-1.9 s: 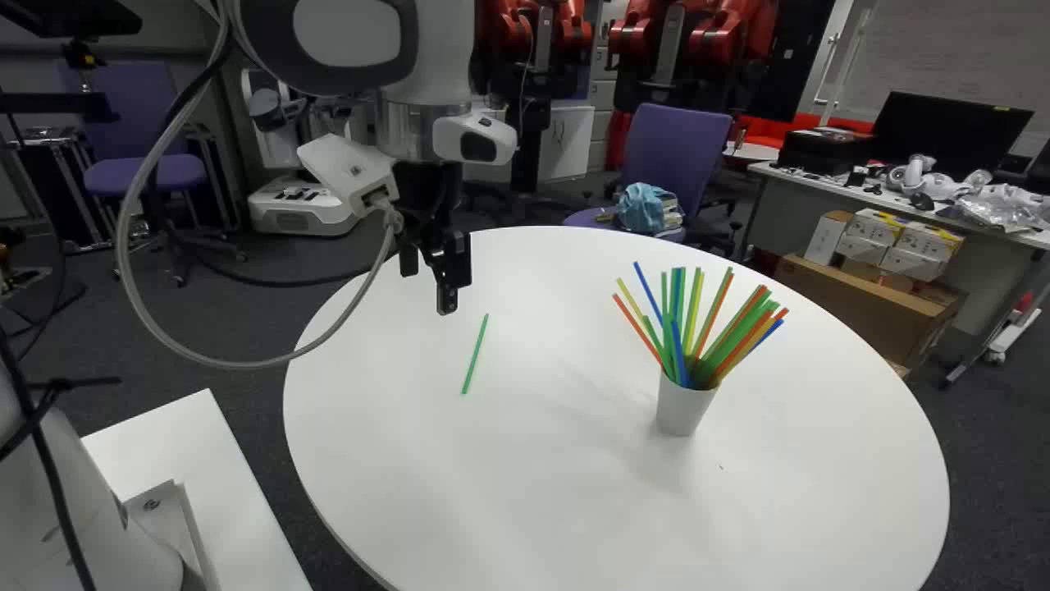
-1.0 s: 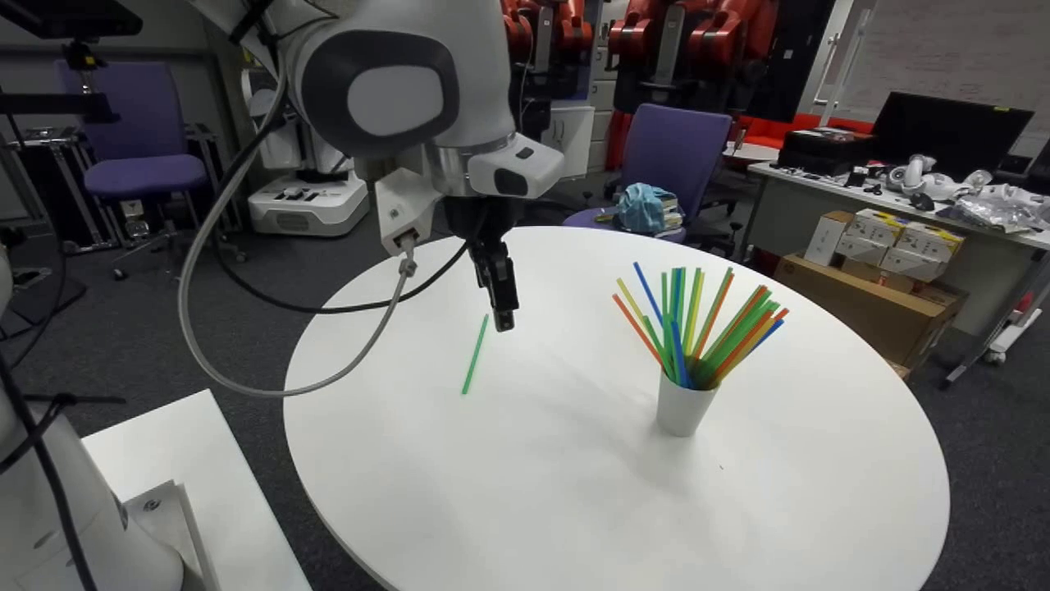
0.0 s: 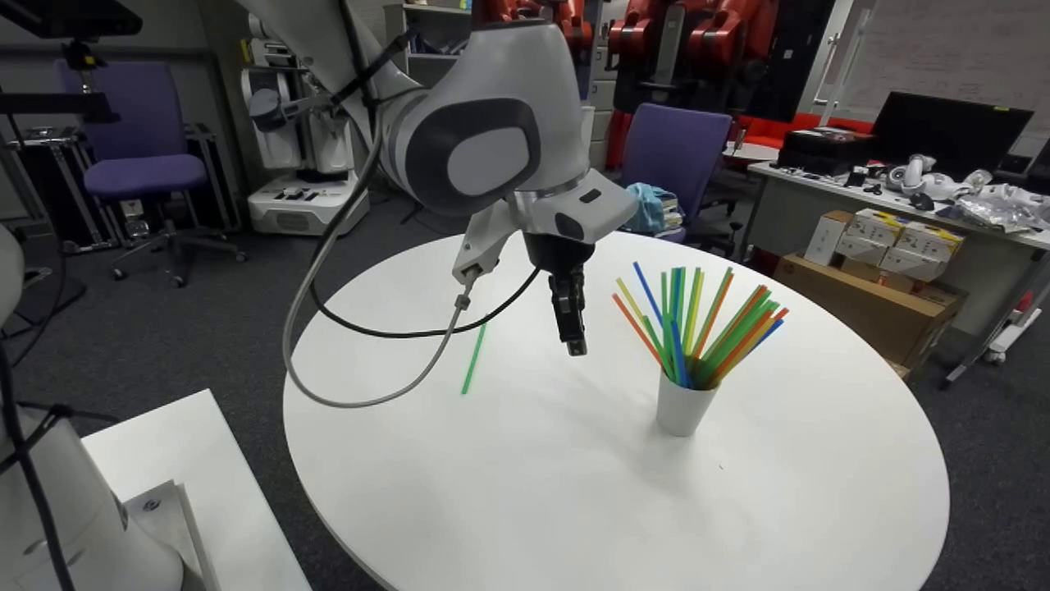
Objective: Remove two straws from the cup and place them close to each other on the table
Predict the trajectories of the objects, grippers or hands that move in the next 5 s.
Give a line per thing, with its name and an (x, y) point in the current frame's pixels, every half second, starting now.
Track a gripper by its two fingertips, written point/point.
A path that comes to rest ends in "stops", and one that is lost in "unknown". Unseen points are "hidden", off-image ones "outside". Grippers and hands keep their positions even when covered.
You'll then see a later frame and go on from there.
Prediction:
green straw: (671, 356) (671, 356) (671, 356) (671, 356) (672, 359) (673, 356) (667, 336) (650, 283) (621, 228) (551, 248) (504, 308)
blue straw: (661, 323) (661, 323) (661, 323) (663, 326) (666, 332) (668, 335) (661, 335) (650, 347) (639, 355) stops
gripper: (581, 352)/(579, 307) (585, 350)/(593, 304) (616, 350)/(630, 303) (644, 359)/(655, 322) (654, 347)/(657, 338) (659, 339)/(659, 338) (671, 307)/(672, 307) (650, 252)/(650, 252) (627, 172)/(627, 171) (560, 201)/(560, 200) (517, 284)/(517, 283)

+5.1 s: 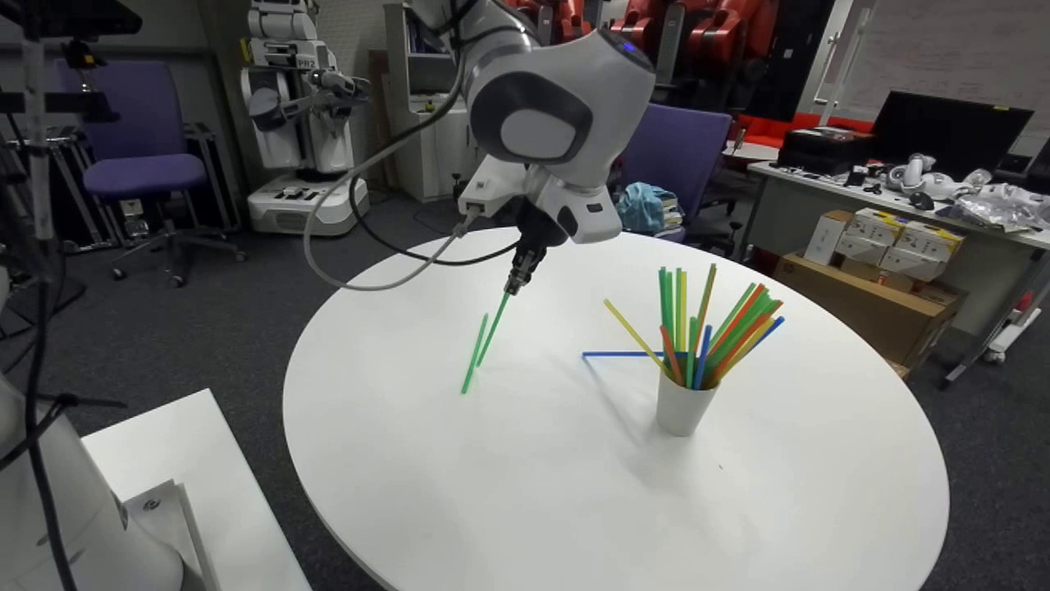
green straw: (494, 325) (510, 321) (516, 321) (520, 339) (523, 367) stops
gripper: (512, 294)/(512, 294) (523, 293)/(523, 293) (515, 307)/(517, 294) (516, 320)/(521, 286) (560, 355)/(550, 321) (575, 352)/(569, 319) (562, 344)/(560, 310) (574, 344)/(581, 307) (571, 342)/(595, 307) (570, 355)/(596, 322) (586, 367)/(611, 334)

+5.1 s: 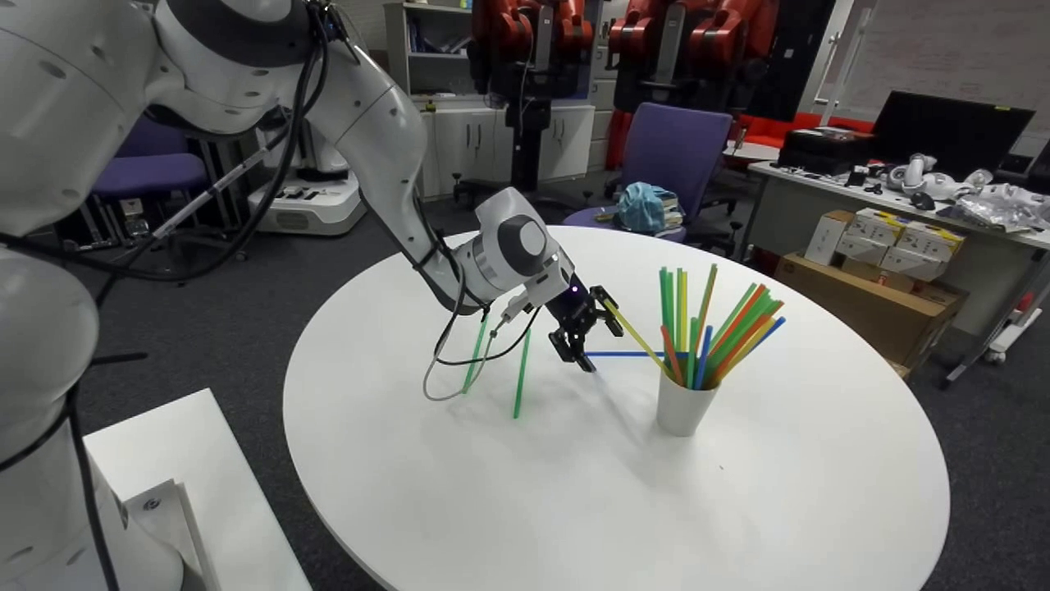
blue straw: (637, 355) (636, 354) (630, 353) (609, 348) (589, 343) (557, 365) (547, 369) (543, 383) (540, 394) stops
gripper: (592, 368)/(616, 336) (616, 373)/(633, 349) (619, 364)/(621, 361) (602, 345)/(602, 345) (577, 342)/(578, 342) (542, 357)/(542, 357) (553, 358)/(554, 358) (540, 359)/(554, 359) (523, 359)/(563, 355) (504, 370)/(551, 367) (501, 378)/(549, 377)

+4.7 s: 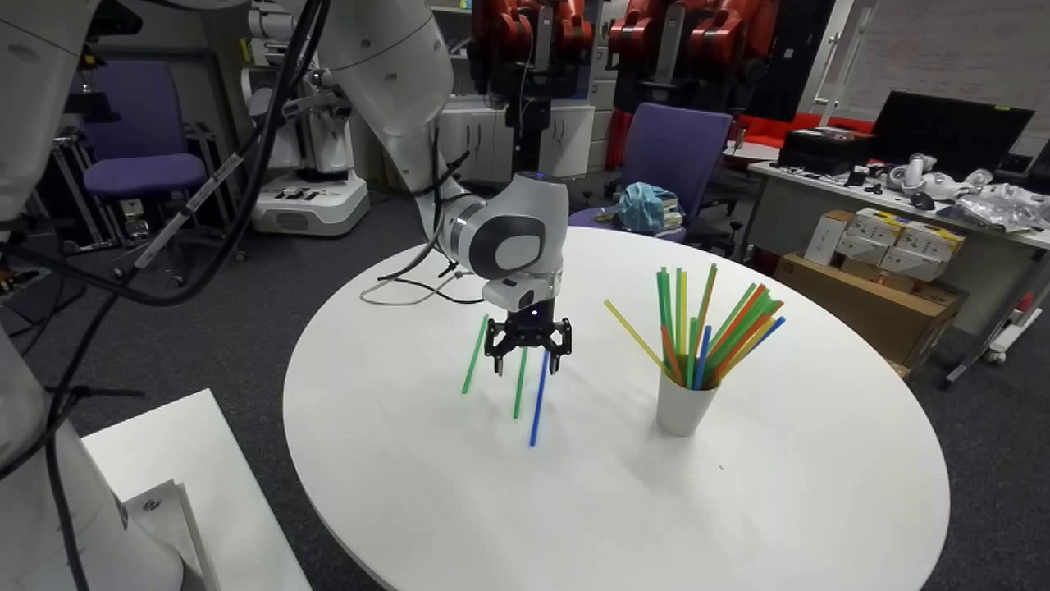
blue straw: (540, 394) (537, 393) (534, 393) (525, 391) (510, 387) stops
gripper: (503, 374)/(550, 372) (500, 380)/(548, 379) (494, 393)/(542, 392) (481, 390)/(527, 390) (471, 385)/(517, 386) (466, 378)/(511, 378) (466, 378)/(510, 379) (479, 371)/(524, 370) (492, 385)/(538, 385) (511, 388)/(559, 388) (473, 385)/(520, 389)

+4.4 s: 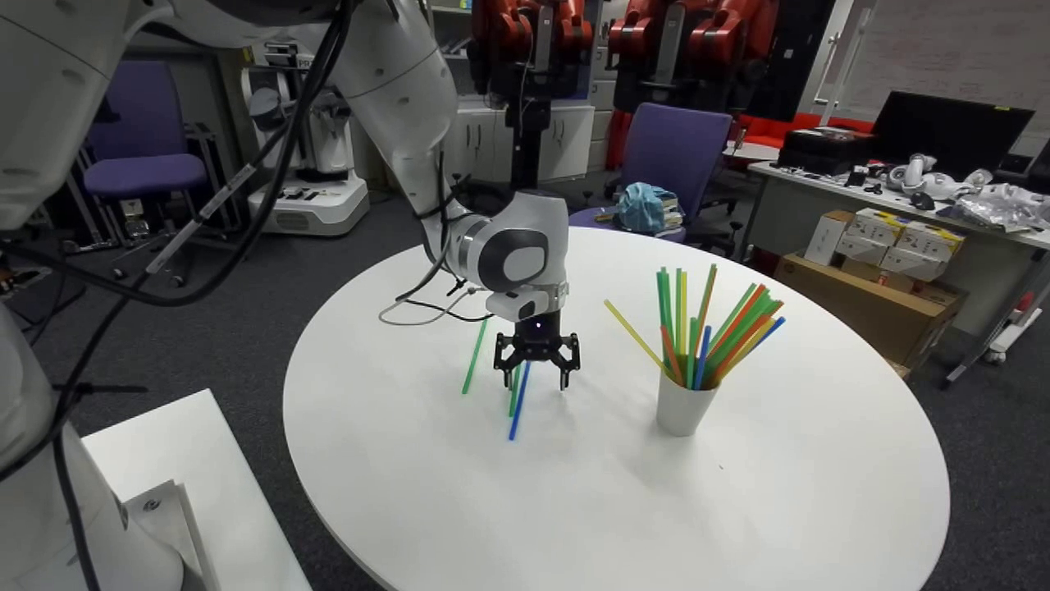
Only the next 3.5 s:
green straw: (517, 374) (512, 373) (507, 371) (501, 369) (490, 368) (479, 368) stops
blue straw: (522, 389) (514, 387) (507, 385) (500, 382) (490, 379) (481, 376) stops
gripper: (512, 388)/(560, 387) (479, 387)/(526, 391) (468, 381)/(515, 386) (462, 375)/(507, 379) (451, 364)/(495, 367) (443, 364)/(487, 368) (478, 351)/(521, 347) (517, 296)/(561, 287)

